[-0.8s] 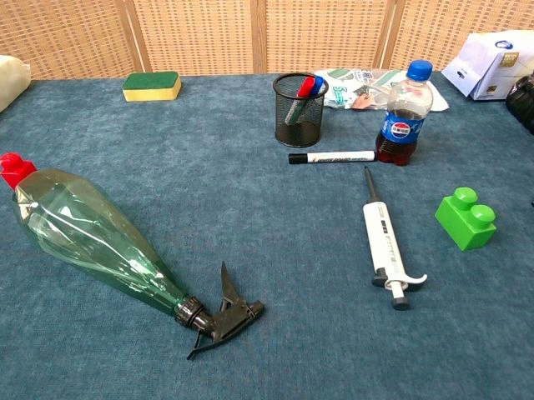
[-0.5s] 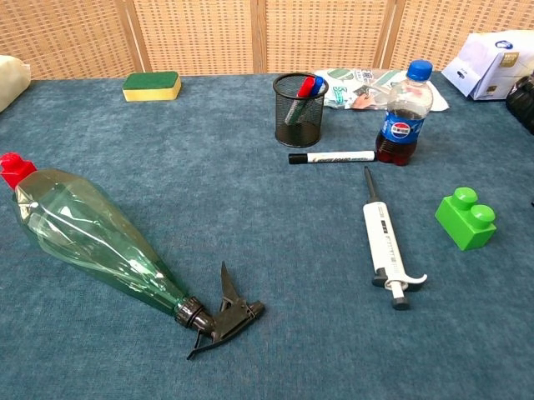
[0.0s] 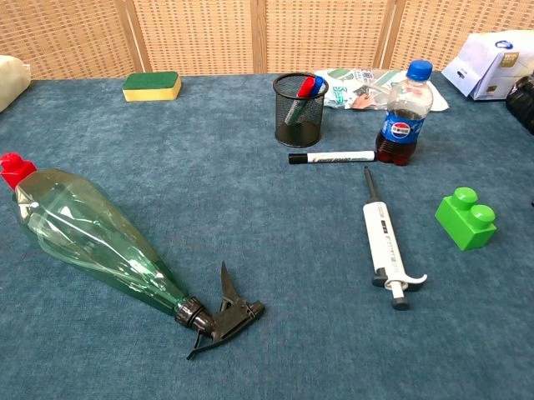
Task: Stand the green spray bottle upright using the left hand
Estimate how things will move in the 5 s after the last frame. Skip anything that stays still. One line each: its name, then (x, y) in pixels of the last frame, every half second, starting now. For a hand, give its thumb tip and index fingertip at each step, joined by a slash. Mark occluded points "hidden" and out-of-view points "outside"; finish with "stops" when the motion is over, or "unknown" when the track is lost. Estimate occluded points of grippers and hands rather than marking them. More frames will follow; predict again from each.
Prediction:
green spray bottle: (118, 253) (118, 253) (118, 253) (118, 253) (118, 253) (124, 246) (140, 232) (146, 202) (124, 122) (139, 110) (156, 115)
left robot hand: outside outside (48, 235)/(141, 177) (126, 274)/(213, 229) (147, 303)/(227, 263) (154, 306)/(213, 274) (164, 292)/(195, 266) (176, 235)/(195, 199) (154, 71)/(155, 33) (110, 18)/(108, 4) (137, 26)/(130, 10)

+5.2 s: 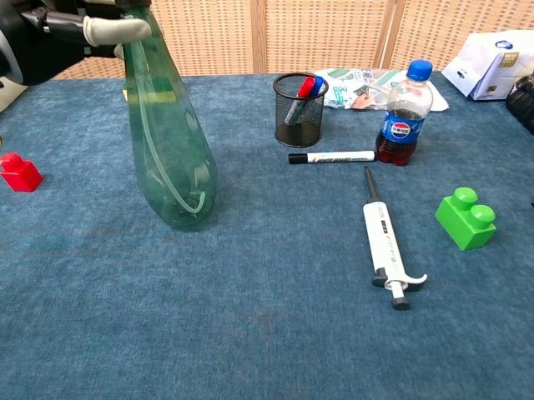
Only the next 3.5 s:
green spray bottle: (164, 118) (171, 125) (174, 124) (193, 126) (189, 126) stops
left robot hand: (149, 30)/(140, 13) (145, 57)/(140, 34) (144, 78)/(154, 45) (139, 87)/(166, 51) (124, 95)/(157, 47) (93, 102)/(120, 49) outside outside

